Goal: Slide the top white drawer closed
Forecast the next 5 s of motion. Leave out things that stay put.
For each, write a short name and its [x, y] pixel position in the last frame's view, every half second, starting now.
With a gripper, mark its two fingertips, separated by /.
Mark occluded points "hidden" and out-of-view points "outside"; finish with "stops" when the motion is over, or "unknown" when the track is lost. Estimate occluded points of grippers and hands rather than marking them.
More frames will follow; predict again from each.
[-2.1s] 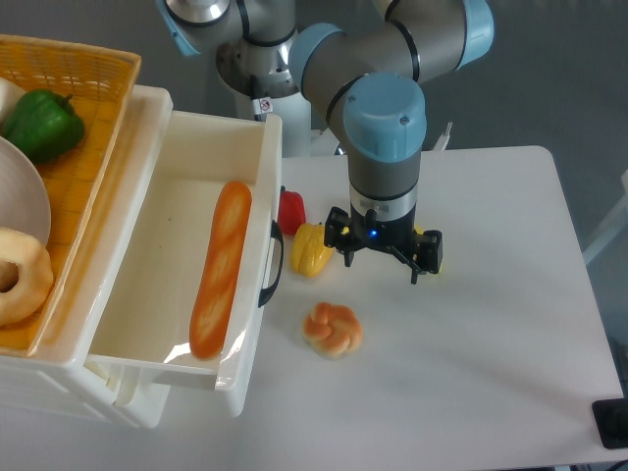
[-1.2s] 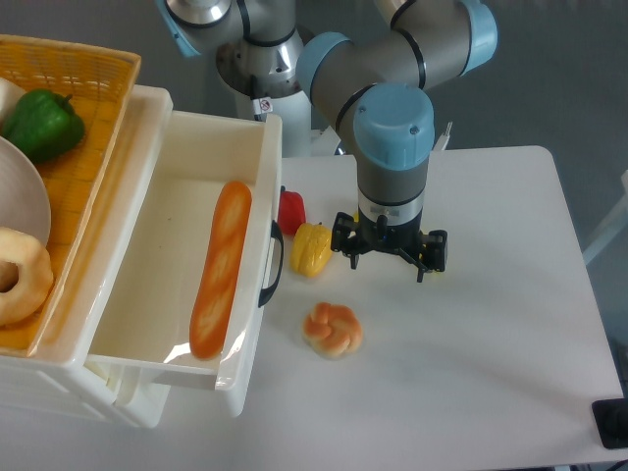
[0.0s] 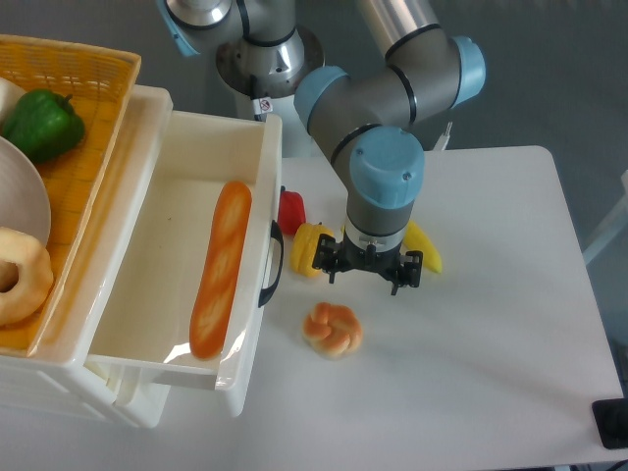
white drawer with black handle: [186, 260] [186, 260] [186, 260] [186, 260] [185, 260] [182, 260] [175, 261] [164, 261] [148, 260] [132, 257] [120, 255]
baguette: [221, 270] [221, 270] [221, 270] [221, 270] [219, 270] [216, 270] [208, 271] [197, 271] [179, 269] [162, 266] [149, 263]
gripper: [393, 287]/[336, 276] [380, 301]/[325, 292] [372, 297]/[318, 288] [363, 297]/[308, 288] [353, 297]/[299, 287] [346, 295]/[291, 284] [341, 293]/[286, 283] [332, 295]/[276, 284] [315, 296]/[259, 285] [296, 297]/[240, 285] [288, 297]/[231, 283]

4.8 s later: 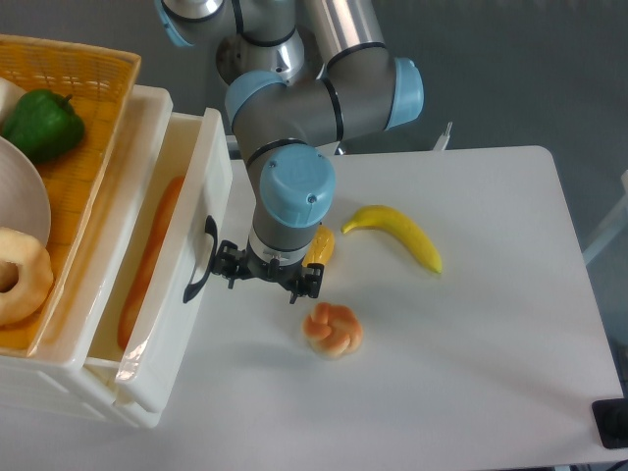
white drawer with black handle: [124, 255] [115, 254] [109, 253] [104, 251] [100, 250] stops
gripper: [289, 297]/[232, 283] [281, 298]/[225, 283] [273, 298]/[216, 282] [270, 297]/[214, 281] [266, 298]/[210, 281] [263, 298]/[207, 281] stops

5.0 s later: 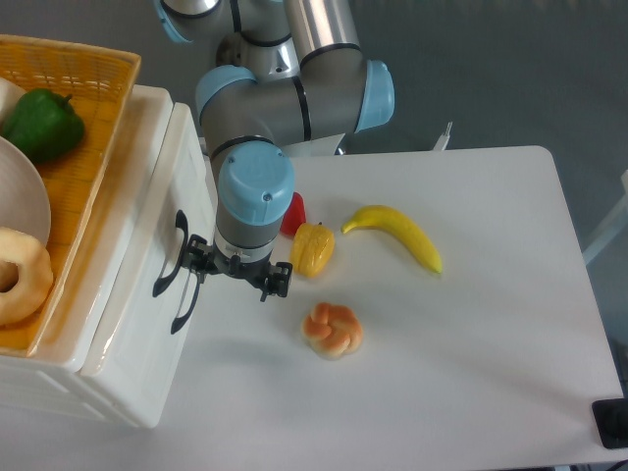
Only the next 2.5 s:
gripper: [261, 295]/[205, 278] [262, 296]/[206, 279] [282, 298]/[225, 282] [336, 295]/[280, 277] [400, 290]/[346, 267] [451, 281]/[400, 251]

